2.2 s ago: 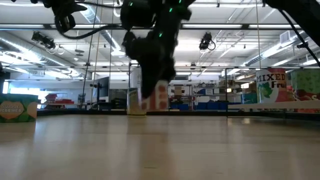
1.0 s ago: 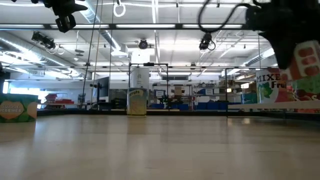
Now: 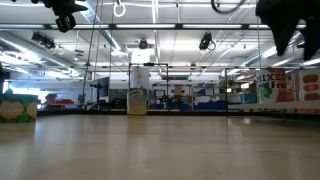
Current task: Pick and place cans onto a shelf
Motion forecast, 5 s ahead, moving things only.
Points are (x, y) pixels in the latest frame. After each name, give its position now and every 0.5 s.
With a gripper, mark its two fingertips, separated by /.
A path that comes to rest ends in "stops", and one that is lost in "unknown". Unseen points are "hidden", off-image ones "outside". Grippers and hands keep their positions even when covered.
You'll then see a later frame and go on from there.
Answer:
green sliced peaches can: (17, 108) (17, 108) (17, 108) (17, 108) (43, 100) (75, 89) (107, 79) (136, 91) (163, 108) stops
robot's left gripper: (87, 10)/(86, 3) (89, 9)/(88, 1) (46, 38)/(46, 35) (45, 75)/(51, 72) (26, 91)/(40, 91) (23, 102)/(28, 105) (91, 76)/(91, 76) (159, 75)/(159, 75) (158, 101)/(158, 101) (159, 90)/(156, 90) (114, 48)/(111, 45)
robot's right gripper: (282, 57)/(308, 60) (190, 20)/(207, 34) (172, 30)/(180, 39) (179, 40)/(184, 46) (183, 44)/(187, 49) (182, 44)/(188, 49) (188, 35)/(193, 38) (214, 48)/(211, 49) (233, 53)/(226, 58) (240, 53)/(233, 59) (238, 52)/(232, 58)

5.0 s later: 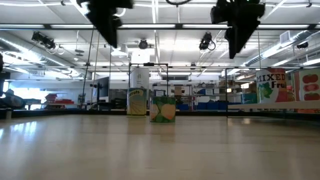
green sliced peaches can: (162, 109) (162, 109) (162, 109) (167, 105) (174, 98) (181, 90) (221, 37) (270, 21) hidden hidden hidden
robot's left gripper: (114, 48)/(111, 45) (79, 51)/(78, 46) (83, 46)/(82, 39) (76, 41)/(75, 30) (78, 40)/(77, 29) (100, 32)/(104, 24) (103, 28)/(103, 20) (102, 30)/(102, 23) (99, 40)/(101, 34) (105, 47)/(110, 42) (107, 56)/(112, 52)
robot's right gripper: (238, 52)/(232, 58) (183, 48)/(185, 60) (160, 82)/(161, 84) (157, 88)/(158, 91) (159, 108)/(159, 109) (166, 99)/(170, 103) (197, 28)/(210, 43) (263, 23)/(272, 31) outside outside outside

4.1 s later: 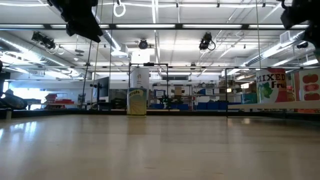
robot's left gripper: (99, 42)/(102, 36) (106, 49)/(111, 44) (105, 57)/(109, 53) (97, 62)/(100, 59) (98, 61)/(102, 58) (99, 61)/(102, 58) (101, 60)/(104, 57) (102, 59)/(106, 55) (102, 59)/(105, 55) (112, 39)/(115, 32) (102, 12)/(102, 1)
robot's right gripper: outside outside outside outside outside outside outside outside outside outside (244, 12)/(261, 26)

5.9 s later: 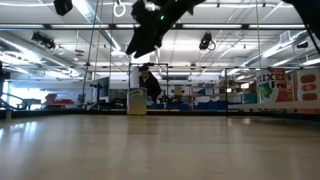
yellow carrots can: (137, 102) (137, 102) (137, 102) (142, 93) (183, 48) hidden hidden hidden hidden hidden hidden
robot's right gripper: (127, 53)/(134, 57) (119, 79)/(128, 81) (127, 93)/(134, 96) (130, 99)/(137, 100) (156, 41)/(167, 49) (231, 4)/(254, 14) (296, 26)/outside outside outside outside outside

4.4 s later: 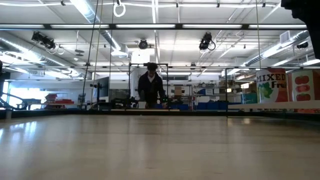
red tomato can: (305, 85) (306, 85) (307, 85) (307, 85) (307, 85) (310, 85) stops
robot's left gripper: outside outside outside outside outside outside outside outside (40, 31)/(37, 21) outside outside
robot's right gripper: outside outside outside outside outside outside outside outside (225, 19)/(250, 36) outside/(214, 9) outside

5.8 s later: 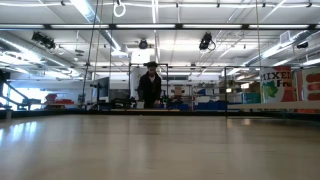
green oranges can: hidden (63, 93) (139, 96) (150, 96) (151, 96) (151, 96) (150, 96) (229, 39) (276, 4) hidden hidden
robot's left gripper: outside (41, 87)/(44, 73) (142, 58)/(149, 42) (100, 22)/(102, 9) (82, 10)/outside (78, 16)/(78, 5) (83, 7)/outside outside outside outside outside
robot's right gripper: outside outside outside outside/(164, 3) (142, 45)/(140, 59) (143, 59)/(140, 74) (142, 80)/(142, 89) (191, 10)/(189, 33) outside/(297, 4) outside outside

